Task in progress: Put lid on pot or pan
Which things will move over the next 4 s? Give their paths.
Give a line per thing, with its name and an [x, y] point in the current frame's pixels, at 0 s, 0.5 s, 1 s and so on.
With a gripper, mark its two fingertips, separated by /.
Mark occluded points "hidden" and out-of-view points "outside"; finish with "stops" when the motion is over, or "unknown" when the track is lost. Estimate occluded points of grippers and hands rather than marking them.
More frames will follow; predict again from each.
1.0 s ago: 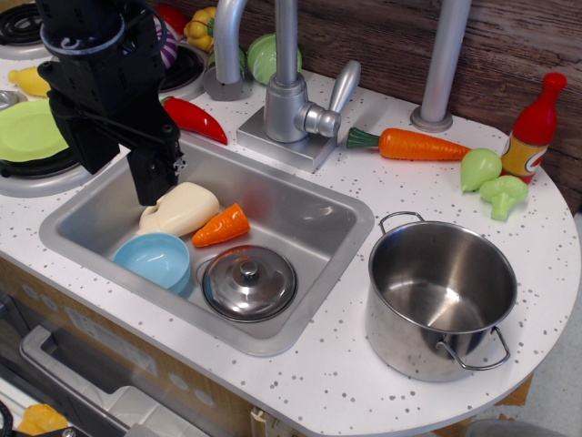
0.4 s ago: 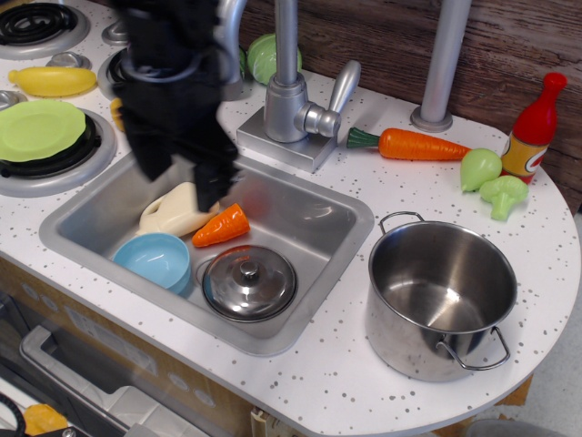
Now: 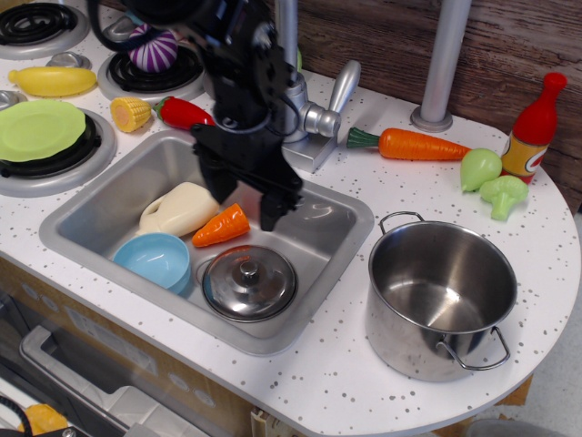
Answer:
steel lid with knob: [249, 282] [249, 282] [249, 282] [249, 282] [249, 282] [243, 293] [241, 253] [266, 207] [363, 192]
black robot gripper: [221, 201]/[267, 229] [224, 235]/[269, 258] [223, 249]/[267, 269] [227, 259]/[270, 279] [236, 269]/[263, 279] [239, 281]/[255, 287] [242, 238]/[257, 243] [265, 188]/[288, 196] [356, 165]/[389, 176]

